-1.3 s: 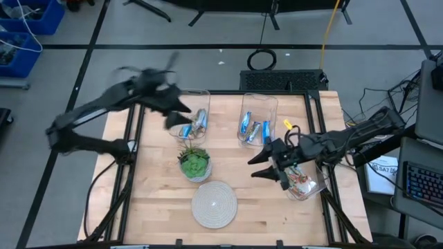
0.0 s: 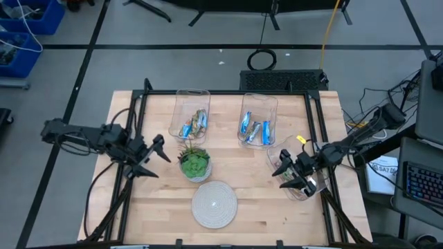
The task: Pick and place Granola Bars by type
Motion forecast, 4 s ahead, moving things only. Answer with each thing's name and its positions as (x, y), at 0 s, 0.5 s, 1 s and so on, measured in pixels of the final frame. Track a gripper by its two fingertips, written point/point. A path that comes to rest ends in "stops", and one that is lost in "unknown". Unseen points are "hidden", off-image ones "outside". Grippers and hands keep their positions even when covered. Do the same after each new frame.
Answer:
robot's left gripper: (171, 163)/(159, 177) (165, 171)/(151, 184) (166, 170)/(152, 183) (165, 169)/(150, 181) (166, 166)/(153, 179) (170, 166)/(158, 180) (171, 160)/(162, 173) (172, 151)/(167, 165) (173, 153)/(168, 168)
robot's right gripper: (279, 185)/(272, 175) (280, 182)/(274, 173) (282, 172)/(278, 162) (288, 174)/(282, 164) (289, 173)/(284, 164) (284, 166)/(281, 156) stops

